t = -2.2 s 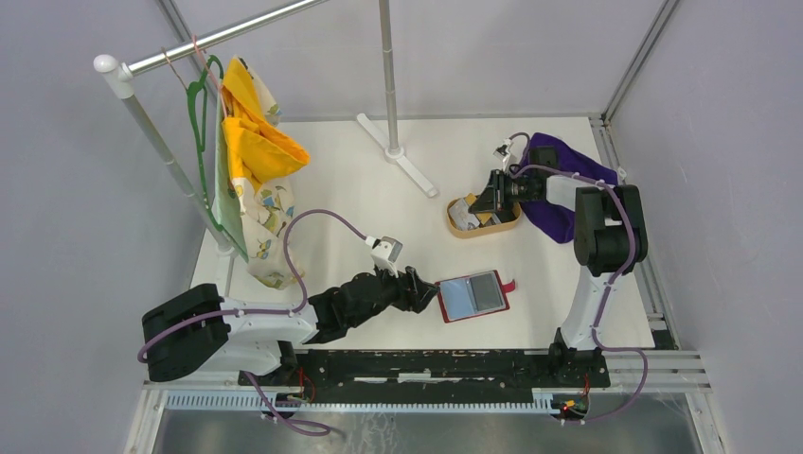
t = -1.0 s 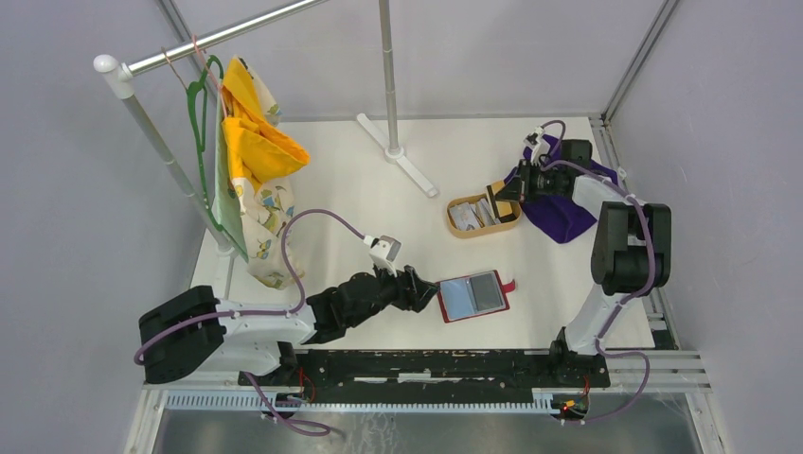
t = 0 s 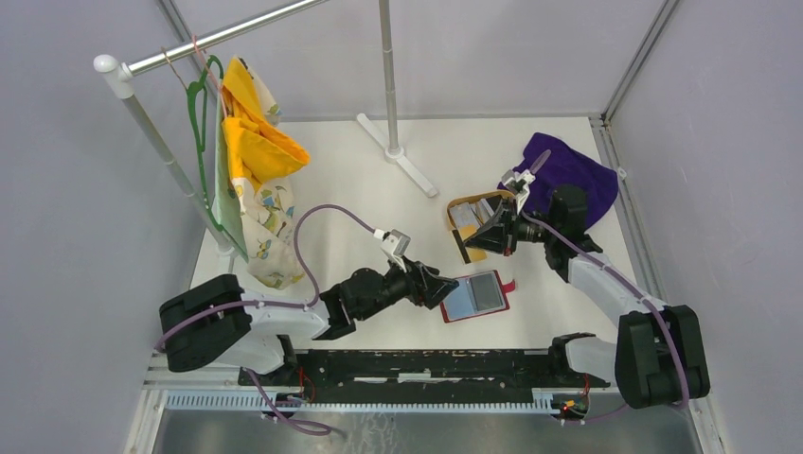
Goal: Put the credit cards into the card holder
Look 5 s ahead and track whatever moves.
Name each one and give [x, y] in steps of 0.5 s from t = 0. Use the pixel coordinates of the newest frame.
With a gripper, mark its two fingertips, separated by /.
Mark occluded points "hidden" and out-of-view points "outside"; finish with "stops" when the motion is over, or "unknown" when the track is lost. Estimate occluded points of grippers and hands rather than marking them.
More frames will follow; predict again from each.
gold credit card with black stripe: [470, 243] [465, 252] [462, 259] [458, 265] [456, 268] [456, 266] [450, 277] [460, 296] [461, 299] [460, 295] [461, 292]
robot's left gripper: [440, 270]/[457, 281] [458, 263]/[465, 267] [464, 271]/[464, 271] [458, 279]/[458, 279] [451, 280]/[454, 284] [452, 280]/[452, 280] [448, 288]/[448, 288] [461, 315]/[461, 315] [460, 312]/[460, 312] [461, 307]/[461, 307] [461, 305]/[461, 305]
robot's right gripper: [464, 241]/[464, 241] [454, 256]/[454, 256] [454, 264]/[453, 253] [456, 264]/[456, 264] [455, 265]/[455, 265] [455, 263]/[455, 263] [484, 242]/[489, 224] [505, 269]/[510, 257] [499, 289]/[500, 273] stops

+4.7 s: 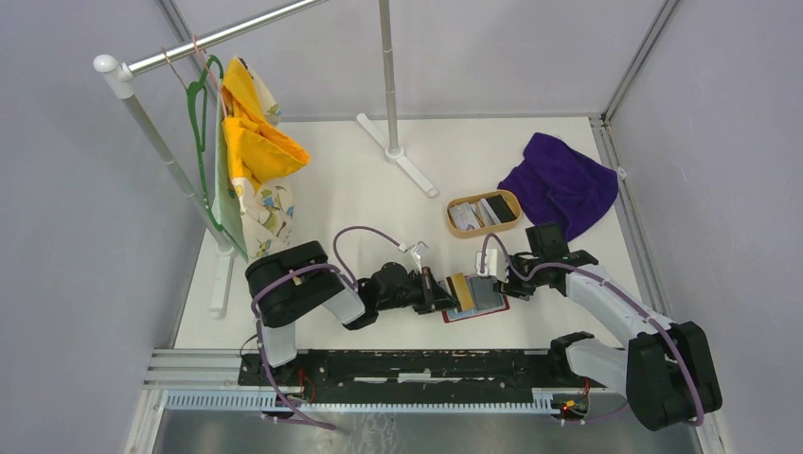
gold credit card with black stripe: [460, 292] [461, 291] [462, 291] [463, 291] [465, 291] [468, 293] [470, 295] [473, 296] [477, 296] stops
robot's left gripper: [460, 305]/[460, 305] [462, 304]/[462, 304] [463, 302]/[463, 302] [464, 303]/[464, 303] [464, 303]/[464, 303] [467, 307]/[467, 307] [469, 309]/[469, 309] [473, 307]/[473, 307] [477, 307]/[477, 307] stops
robot's right gripper: [501, 291]/[502, 275] [502, 292]/[502, 276] [502, 293]/[503, 276] [503, 293]/[503, 277] [503, 293]/[503, 277] [502, 294]/[503, 277] [502, 294]/[503, 277] [502, 294]/[502, 277] [502, 294]/[502, 277] [494, 288]/[495, 271] [482, 297]/[482, 285]

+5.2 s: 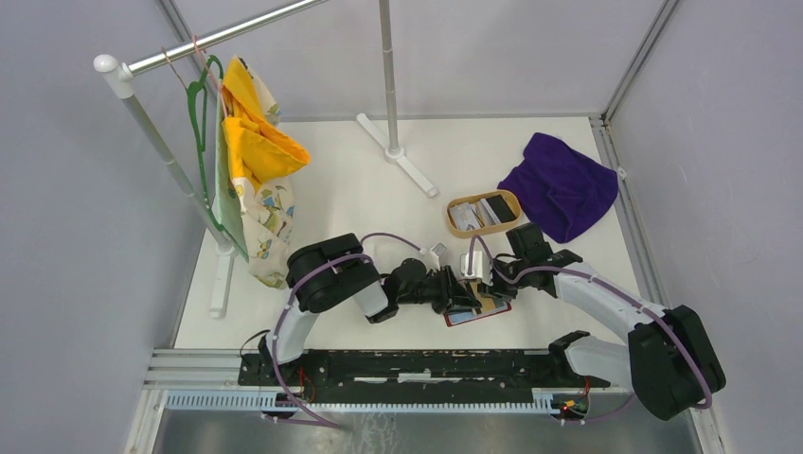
robot's left gripper: [477, 308]/[481, 306] [468, 306]/[472, 304] [462, 301]/[462, 301] [464, 299]/[464, 299] [468, 297]/[468, 297] [475, 299]/[475, 299] [477, 302]/[477, 302] [479, 297]/[479, 297] [470, 297]/[470, 297] [476, 296]/[476, 296] [477, 295]/[477, 295]
robot's right gripper: [482, 294]/[482, 284] [483, 293]/[483, 283] [483, 296]/[483, 282] [500, 276]/[502, 264] [507, 280]/[509, 269] [504, 286]/[506, 275] stops

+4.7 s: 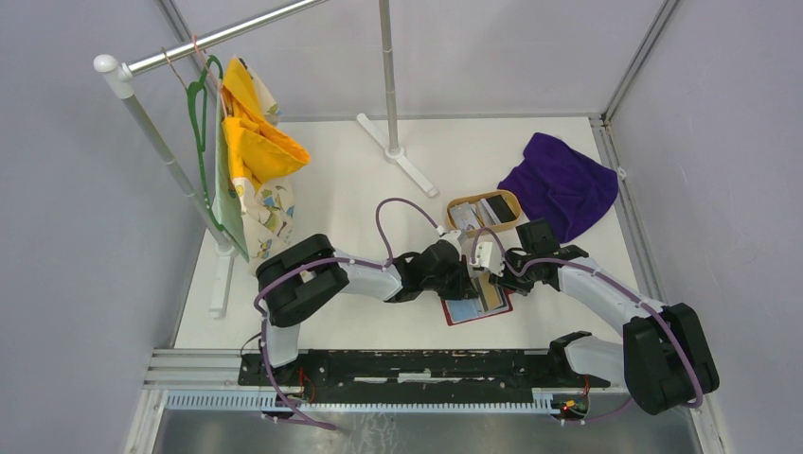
robot's left gripper: [477, 296]/[477, 296] [476, 295]/[476, 295] [472, 299]/[472, 299] [475, 298]/[475, 298] [473, 299]/[473, 299] [477, 297]/[477, 297] [477, 297]/[477, 297] [475, 299]/[475, 299] [427, 277]/[446, 285] [421, 292]/[442, 299] [431, 308]/[449, 310]
robot's right gripper: [504, 287]/[506, 275] [504, 286]/[506, 274] [504, 285]/[507, 272] [503, 285]/[505, 273] [503, 285]/[505, 273] [502, 287]/[504, 275] [503, 288]/[505, 275] [503, 284]/[506, 271] [494, 289]/[494, 263] [499, 293]/[497, 274] [505, 296]/[503, 280]

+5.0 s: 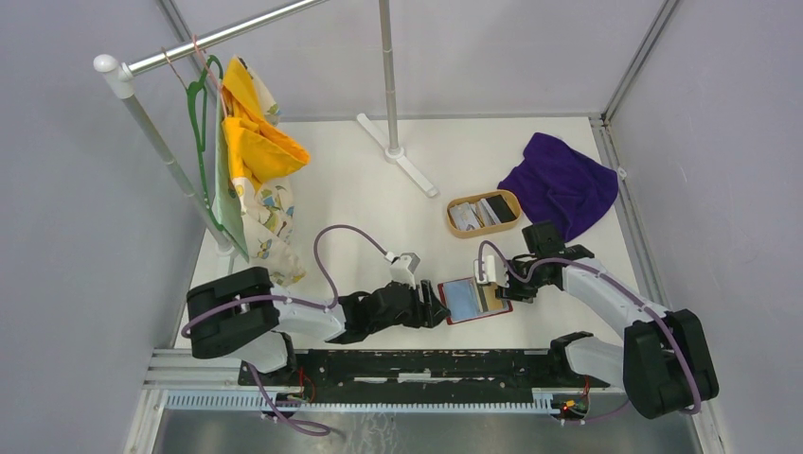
red card holder: [477, 299] [477, 299] [477, 296] [485, 294] [490, 292] [492, 290] [493, 290] [494, 291] [491, 293] [476, 304] [468, 309]
robot's left gripper: [432, 309]/[449, 311] [440, 305]/[456, 303] [444, 300]/[458, 297] [461, 298]/[472, 298] [475, 296]/[485, 297] [485, 293]/[494, 295] [489, 295]/[493, 296] [491, 295]/[493, 295] [471, 283]/[480, 286] [441, 289]/[450, 293] [431, 297]/[443, 303]
robot's right gripper: [505, 297]/[504, 281] [505, 297]/[504, 283] [505, 297]/[504, 284] [505, 297]/[504, 284] [505, 297]/[504, 283] [508, 279]/[511, 262] [509, 274]/[516, 257] [500, 279]/[508, 265] [500, 279]/[503, 271] [475, 291]/[474, 282] [460, 285]/[456, 269]

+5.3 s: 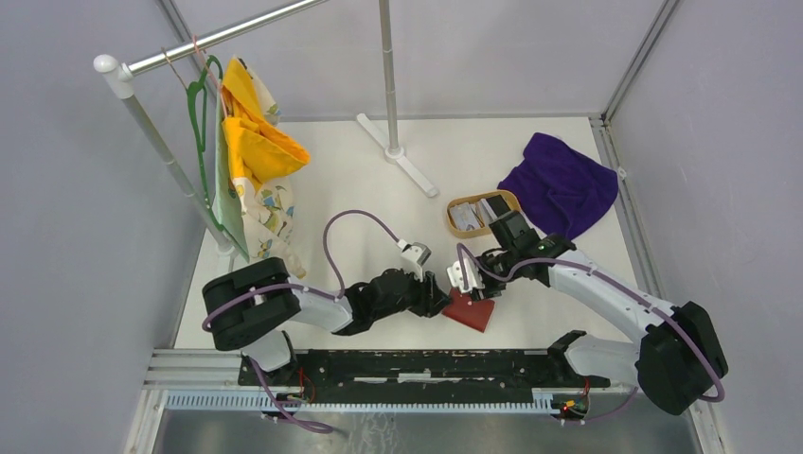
robot's left gripper: [442, 294]/[451, 299] [455, 295]/[455, 295] [457, 293]/[457, 293] [457, 294]/[457, 294] [457, 294]/[457, 294] [453, 290]/[454, 290] [457, 290]/[457, 290] [466, 299]/[466, 299] stops
robot's right gripper: [467, 295]/[461, 279] [484, 302]/[478, 288] [496, 292]/[494, 279] [487, 293]/[487, 285] [483, 285]/[483, 284] [479, 273]/[479, 273] stops

